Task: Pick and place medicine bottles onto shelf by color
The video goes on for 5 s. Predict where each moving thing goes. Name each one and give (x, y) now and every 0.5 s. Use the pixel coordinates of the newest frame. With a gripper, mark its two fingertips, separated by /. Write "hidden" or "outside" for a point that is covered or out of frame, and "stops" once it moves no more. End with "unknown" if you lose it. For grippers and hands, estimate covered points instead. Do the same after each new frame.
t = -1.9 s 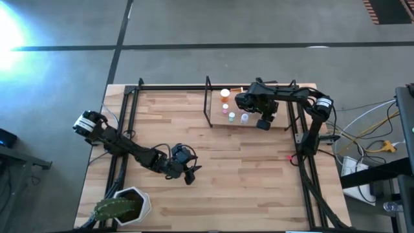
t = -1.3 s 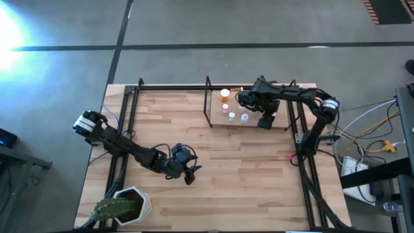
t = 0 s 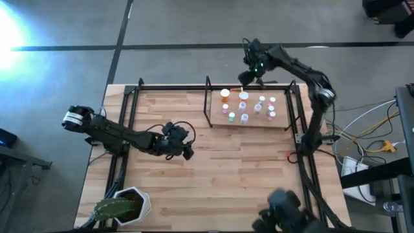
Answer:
orange pill bottle with white cap: (237, 90) (237, 90) (237, 90) (236, 90) (235, 90) (229, 90) (220, 90) (214, 90) stops
robot's right gripper: (247, 80)/(252, 77) (248, 85)/(251, 84) (244, 89)/(244, 89) (245, 91)/(245, 91) (239, 92)/(239, 92) (231, 90)/(231, 90) (224, 91)/(224, 91) (221, 85)/(221, 85) (239, 86)/(240, 85) (235, 96)/(241, 90) (233, 98)/(238, 91)

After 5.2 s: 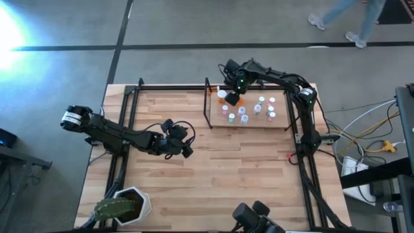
orange pill bottle with white cap: (237, 99) (237, 97) (237, 108) (236, 150) (228, 172) (221, 181) (222, 182) stops
robot's left gripper: (189, 128)/(194, 135) (189, 128)/(194, 135) (191, 133)/(196, 141) (200, 156)/(202, 167) (212, 170)/(214, 181) (220, 177)/(220, 188) (221, 180)/(221, 190) (201, 142)/(205, 150) (199, 79)/(202, 81) (197, 58)/(197, 58) (209, 77)/(209, 77)
robot's right gripper: (234, 100)/(238, 94) (232, 94)/(235, 90) (234, 107)/(237, 101) (236, 155)/(237, 148) (227, 177)/(227, 170) (220, 185)/(221, 178) (224, 189)/(224, 179) (237, 185)/(237, 174) (241, 174)/(242, 164) (240, 166)/(242, 157) (241, 164)/(243, 156)

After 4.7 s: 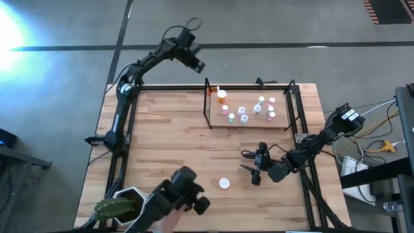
orange pill bottle with white cap: (222, 96) (222, 98) (223, 103) stops
robot's left gripper: (198, 65)/(198, 65) (212, 83)/(212, 83) (217, 93)/(217, 93) (213, 81)/(213, 82) (211, 82)/(211, 89) (213, 89)/(213, 97) (208, 90)/(208, 98) (206, 93)/(208, 101) (212, 90)/(214, 97) (209, 88)/(212, 94) (210, 86)/(210, 93)

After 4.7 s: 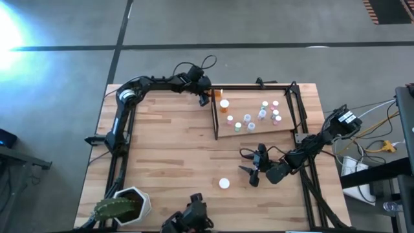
robot's left gripper: (210, 89)/(212, 94) (214, 87)/(215, 94) (215, 88)/(215, 94) (208, 97)/(208, 99) (206, 89)/(206, 90) (211, 84)/(212, 88) (212, 85)/(213, 89) (206, 92)/(206, 95) (203, 88)/(203, 91) (201, 84)/(203, 87) (200, 89)/(201, 92)
robot's right gripper: (239, 166)/(242, 157) (239, 165)/(242, 157) (239, 165)/(242, 157) (237, 167)/(239, 159) (237, 168)/(239, 160) (237, 167)/(240, 159) (236, 168)/(239, 159) (235, 169)/(238, 160) (235, 169)/(238, 160) (230, 152)/(233, 143) (234, 83)/(238, 78)

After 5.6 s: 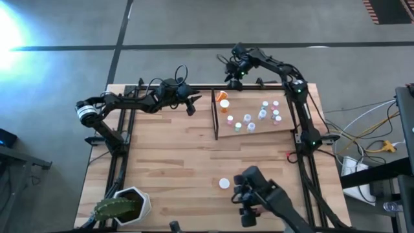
orange pill bottle with white cap: (221, 96) (218, 96) (217, 96) (209, 96) (204, 95) (202, 95) (201, 95) (199, 98) (198, 103) (198, 109) (199, 115)
robot's left gripper: (200, 91)/(201, 94) (200, 91)/(201, 94) (200, 92)/(202, 95) (200, 94)/(202, 97) (200, 95)/(201, 97) (193, 90)/(195, 93) (198, 107)/(199, 110) (194, 97)/(196, 100) (200, 97)/(203, 106) (198, 98)/(201, 108) (197, 112)/(198, 116)
robot's right gripper: (226, 87)/(226, 81) (224, 94)/(221, 89) (225, 94)/(223, 88) (215, 93)/(215, 92) (211, 84)/(211, 84) (220, 73)/(219, 73) (229, 104)/(229, 104) (235, 132)/(235, 131) (241, 157)/(241, 157) (244, 169)/(244, 169) (244, 176)/(244, 176)

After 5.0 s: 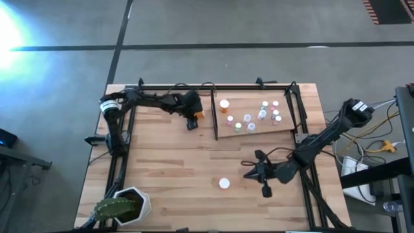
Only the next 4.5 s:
orange pill bottle with white cap: (199, 115) (201, 130) (214, 143) (222, 147) (224, 148) (224, 148) (225, 148) (231, 134) (238, 117) (245, 100)
robot's left gripper: (197, 112)/(198, 116) (203, 128)/(204, 134) (216, 141)/(216, 149) (225, 144)/(225, 152) (226, 143)/(226, 152) (227, 143)/(226, 152) (226, 143)/(226, 152) (223, 138)/(224, 152) (218, 144)/(219, 160) (217, 147)/(218, 162)
robot's right gripper: (244, 176)/(244, 176) (237, 180)/(237, 180) (232, 152)/(233, 151) (233, 157)/(234, 144) (228, 153)/(230, 140) (226, 151)/(227, 141) (226, 152)/(227, 142) (230, 149)/(231, 140) (243, 117)/(247, 108) (246, 98)/(250, 92)

